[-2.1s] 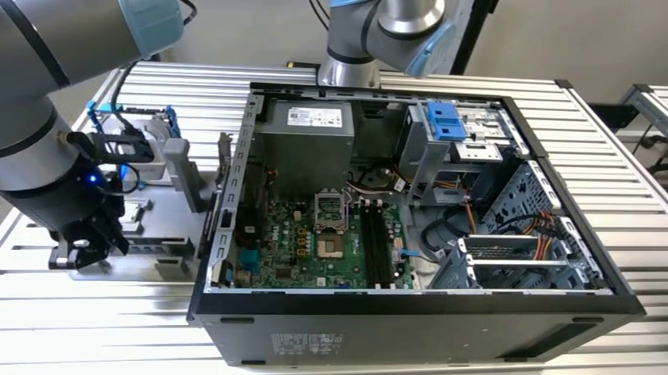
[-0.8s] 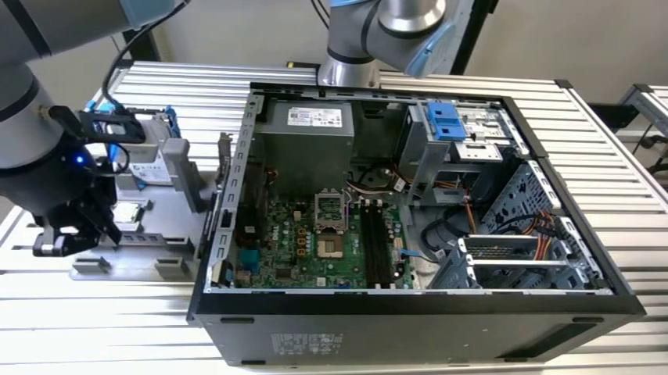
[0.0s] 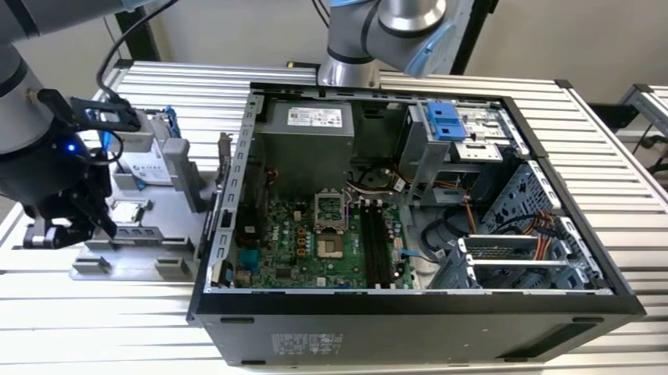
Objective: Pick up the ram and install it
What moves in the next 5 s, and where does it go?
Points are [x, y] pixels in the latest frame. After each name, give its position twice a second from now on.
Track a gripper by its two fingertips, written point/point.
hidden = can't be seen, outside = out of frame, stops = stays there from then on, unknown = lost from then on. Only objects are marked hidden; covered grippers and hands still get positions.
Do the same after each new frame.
RAM stick: [104, 232] [101, 228] [99, 225] [97, 222] [94, 218] [91, 213] [88, 209] [85, 204] [82, 200] [79, 195] [75, 189]
gripper: [105, 234]/[105, 234] [102, 229]/[102, 229] [100, 226]/[100, 226] [97, 223]/[97, 223] [94, 218]/[94, 218] [91, 214]/[91, 214] [87, 208]/[87, 208] [84, 204]/[84, 204] [82, 201]/[82, 201] [79, 197]/[79, 197] [75, 191]/[75, 191]

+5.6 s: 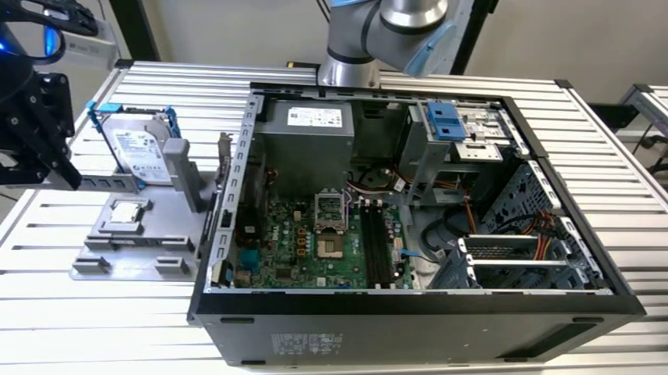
RAM stick: [71, 182] [66, 174] [63, 170] [68, 169] [79, 170] [95, 170] [111, 170] [128, 170] [145, 170] [162, 170] [177, 170]
gripper: [70, 183]/[70, 183] [63, 174]/[63, 174] [59, 169]/[59, 169] [62, 168]/[62, 168] [77, 169]/[77, 169] [94, 169]/[94, 169] [110, 169]/[110, 169] [128, 169]/[128, 169] [146, 170]/[146, 170] [162, 170]/[162, 170] [179, 170]/[179, 170]

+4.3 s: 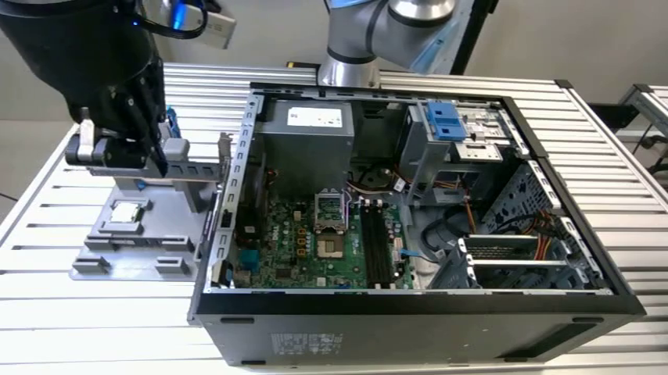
RAM stick: [156, 170] [171, 170] [186, 170] [201, 171] [216, 171] [231, 171] [246, 171] [261, 171] [277, 171] [294, 170] [310, 170]
gripper: [156, 170]/[156, 170] [173, 170]/[173, 170] [190, 170]/[190, 170] [206, 171]/[206, 171] [219, 171]/[219, 171] [232, 171]/[232, 171] [247, 171]/[247, 171] [262, 171]/[262, 171] [277, 172]/[277, 172] [295, 172]/[295, 172] [311, 172]/[311, 172]

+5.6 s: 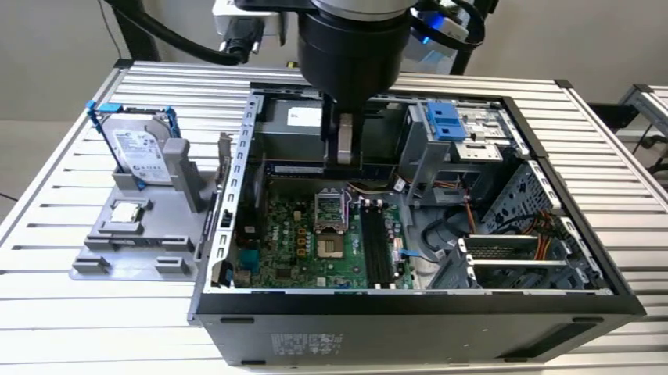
RAM stick: [330, 170] [346, 170] [365, 170] [382, 171] [397, 171] [407, 171] [417, 170] [425, 170] stops
gripper: [332, 172]/[332, 172] [348, 172]/[348, 172] [364, 172]/[364, 172] [383, 173]/[383, 173] [397, 173]/[397, 173] [406, 173]/[406, 173] [415, 173]/[415, 173] [425, 174]/[425, 174] stops

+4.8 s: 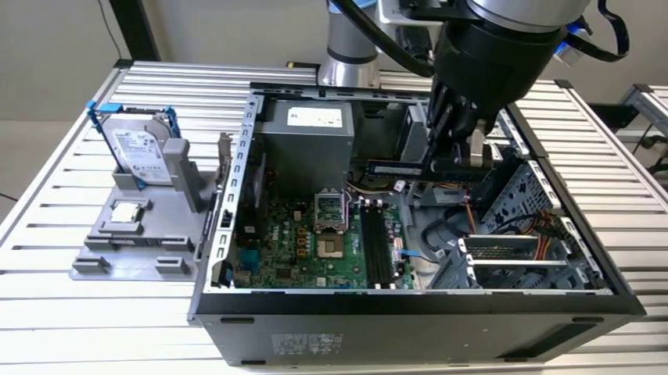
RAM stick: [430, 170] [426, 160] [423, 151] [420, 144] stops
gripper: [429, 174]/[429, 174] [426, 165]/[426, 165] [423, 154]/[423, 154] [420, 146]/[420, 146] stops

